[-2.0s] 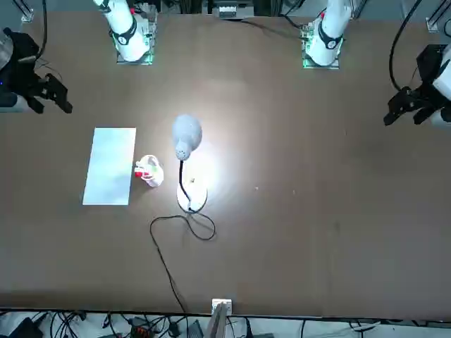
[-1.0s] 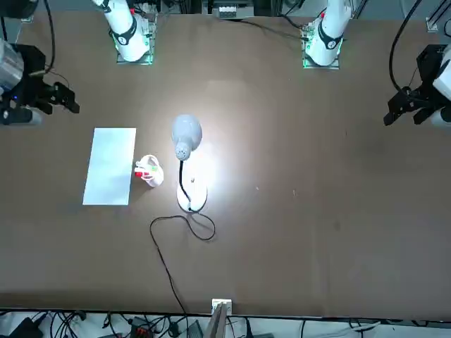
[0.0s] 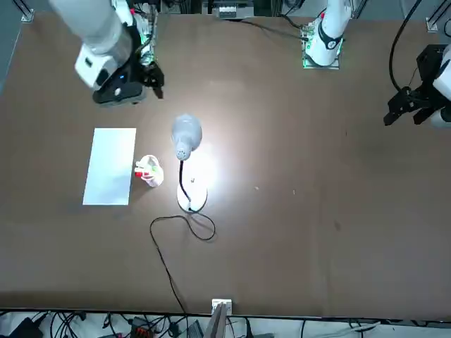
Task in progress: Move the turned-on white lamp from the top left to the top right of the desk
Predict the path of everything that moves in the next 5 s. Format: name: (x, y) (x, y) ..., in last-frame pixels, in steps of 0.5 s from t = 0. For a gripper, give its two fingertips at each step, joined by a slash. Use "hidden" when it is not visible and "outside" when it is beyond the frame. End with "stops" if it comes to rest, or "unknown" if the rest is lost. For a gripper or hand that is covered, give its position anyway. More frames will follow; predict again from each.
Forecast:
white gooseneck desk lamp: (189, 163) (189, 163) (189, 163) (189, 163) (189, 163) (188, 165) (160, 168) (105, 173) (51, 177) (27, 184) (34, 192)
left gripper: (161, 97)/(135, 101) (173, 117)/(148, 119) (185, 136)/(160, 136) (194, 152)/(170, 149) (195, 156)/(171, 153) (192, 161)/(170, 158) (190, 164)/(169, 161) outside outside outside (8, 208)/(3, 193)

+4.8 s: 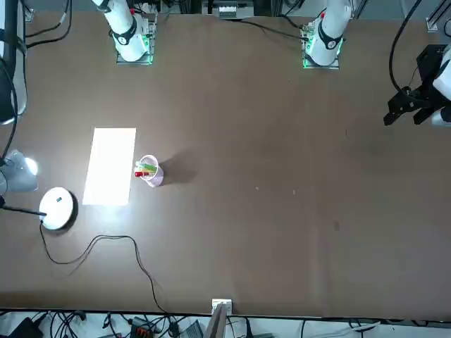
white gooseneck desk lamp: (30, 189) (37, 194) (39, 194) (40, 193) stops
left gripper: (3, 206)/(0, 190) (13, 211)/(6, 196) (16, 210)/(8, 195) (17, 209)/(10, 194) (19, 207)/(12, 193) (24, 207)/(16, 192) (24, 206)/(16, 187) outside outside (51, 111)/(41, 106) (63, 122)/(45, 118)

